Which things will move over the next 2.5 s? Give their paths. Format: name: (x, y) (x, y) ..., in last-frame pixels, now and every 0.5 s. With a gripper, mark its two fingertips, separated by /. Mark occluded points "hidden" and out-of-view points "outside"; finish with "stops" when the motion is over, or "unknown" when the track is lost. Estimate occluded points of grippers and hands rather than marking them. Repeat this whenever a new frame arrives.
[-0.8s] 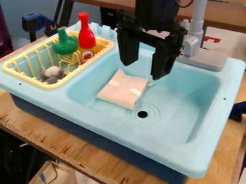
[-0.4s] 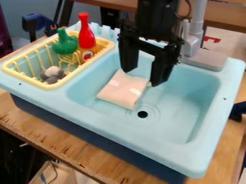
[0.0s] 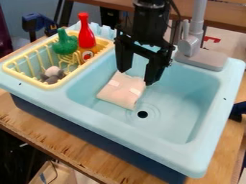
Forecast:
folded beige cloth: (123, 89) (123, 89) (123, 90) (123, 91) (128, 95) (153, 109)
black robot gripper: (125, 70)/(150, 83) (122, 72)/(145, 85) (119, 79)/(140, 91) (117, 91)/(136, 103) (123, 97)/(143, 107) (152, 112)/(175, 123)

